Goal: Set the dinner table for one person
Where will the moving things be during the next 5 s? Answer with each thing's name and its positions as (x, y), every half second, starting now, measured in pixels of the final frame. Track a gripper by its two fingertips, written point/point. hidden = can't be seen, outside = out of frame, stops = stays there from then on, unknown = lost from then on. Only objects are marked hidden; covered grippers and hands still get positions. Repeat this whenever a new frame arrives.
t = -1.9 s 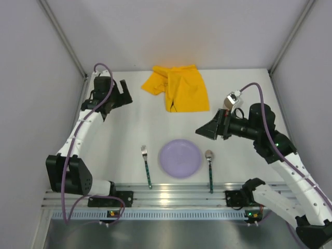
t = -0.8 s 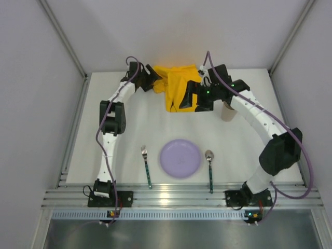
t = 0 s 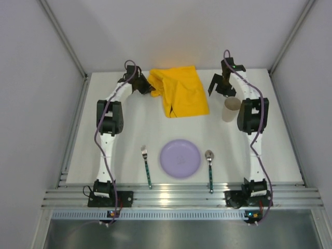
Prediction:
yellow cloth placemat: (181, 90) (181, 92) (183, 95) (192, 96) (195, 96) (195, 96) (195, 96) (187, 101) (176, 104) (174, 104) (173, 102)
robot's left gripper: (154, 90)/(154, 90) (159, 94)/(159, 94) (145, 97)/(145, 97) (121, 102)/(135, 96) (162, 112)/(176, 110) (167, 117)/(176, 116) (173, 114)/(173, 114) (157, 124)/(157, 124) (120, 125)/(133, 123) (121, 122)/(136, 118) (121, 112)/(135, 107)
robot's right gripper: (210, 96)/(224, 101) (193, 100)/(200, 103) (212, 101)/(212, 101) (227, 93)/(238, 103) (223, 92)/(235, 101) (227, 95)/(240, 105) (227, 96)/(241, 105) (228, 97)/(241, 106) (226, 97)/(240, 105) (237, 88)/(252, 98) (243, 108)/(252, 114)

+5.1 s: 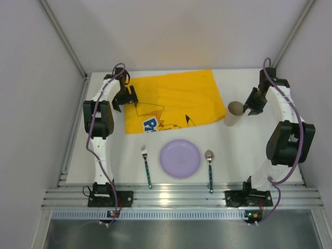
yellow cloth placemat: (173, 102) (173, 102) (174, 102) (173, 102) (173, 102) (173, 102) (173, 102) (173, 102) (176, 106) (178, 108) (178, 108)
beige cup: (234, 113) (232, 101) (215, 75) (204, 81) (202, 80) (202, 80) (202, 80) (203, 81) (209, 88) (212, 91) (212, 91)
robot's left gripper: (121, 112)/(135, 107) (121, 115)/(135, 110) (129, 121)/(144, 118) (127, 123)/(143, 119) (129, 123)/(144, 119) (130, 123)/(145, 119) (131, 124)/(146, 120) (130, 124)/(145, 121) (135, 125)/(150, 124) (149, 129)/(164, 131) (164, 146)/(174, 149)
robot's right gripper: (245, 112)/(249, 114) (247, 97)/(247, 97) (217, 82)/(218, 82) (208, 80)/(221, 85) (205, 71)/(219, 78) (231, 95)/(244, 105) (220, 108)/(229, 115) (217, 114)/(218, 114) (221, 124)/(222, 124) (222, 123)/(238, 129) (230, 110)/(247, 116)

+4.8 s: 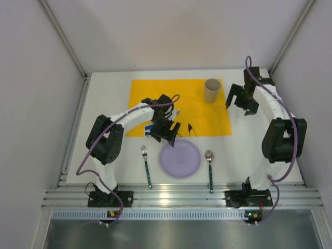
purple plate: (180, 158) (183, 156) (179, 124) (173, 108) (170, 109) (165, 114) stops
green-handled fork: (147, 166) (147, 166) (147, 166) (147, 166) (147, 166) (147, 166) (147, 166) (147, 165) (132, 135) (135, 108) (133, 108)
robot's left gripper: (160, 141)/(173, 145) (168, 148)/(169, 148) (162, 121)/(162, 121) (157, 112)/(157, 112) (144, 119)/(155, 116) (131, 143)/(142, 140) (139, 160)/(148, 158) (146, 167)/(148, 167) (131, 135)/(133, 134) (134, 108)/(135, 108) (129, 108)/(138, 108)
robot's right gripper: (228, 108)/(245, 114) (234, 110)/(251, 117) (234, 109)/(251, 117) (234, 109)/(250, 117) (235, 112)/(252, 121) (227, 126)/(245, 134) (228, 135)/(245, 142) (225, 138)/(243, 144) (225, 139)/(243, 145) (220, 138)/(238, 144) (216, 144)/(234, 149)

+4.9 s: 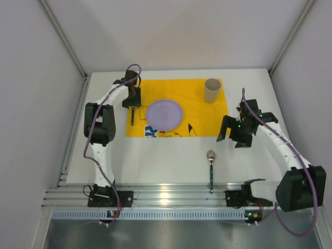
beige cup: (212, 91) (212, 91) (212, 91) (212, 91) (214, 90) (220, 89) (234, 94) (241, 97) (242, 104) (245, 107) (229, 87)
green-handled spoon: (211, 170) (211, 170) (209, 170) (198, 139) (197, 122) (199, 112) stops
robot's left gripper: (129, 108)/(137, 108) (125, 111)/(134, 110) (118, 121)/(127, 120) (116, 126)/(126, 125) (115, 136)/(127, 134) (114, 136)/(128, 133) (114, 130)/(128, 126) (116, 138)/(130, 134) (116, 143)/(130, 138) stops
robot's right gripper: (218, 140)/(235, 146) (207, 161)/(224, 164) (208, 164)/(209, 164) (203, 140)/(204, 140) (189, 107)/(190, 107) (191, 106)/(203, 106) (191, 99)/(209, 98) (258, 94)/(271, 107) (255, 85)/(264, 99) (243, 105)/(246, 111) (244, 75)/(245, 76)

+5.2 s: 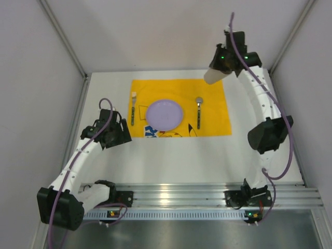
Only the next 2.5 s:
beige cup: (217, 73) (213, 90) stops
robot's right gripper: (214, 66)/(215, 66) (208, 86)/(210, 86) (206, 88)/(209, 88) (205, 80)/(218, 81) (199, 93)/(219, 91) (220, 154)/(233, 151)

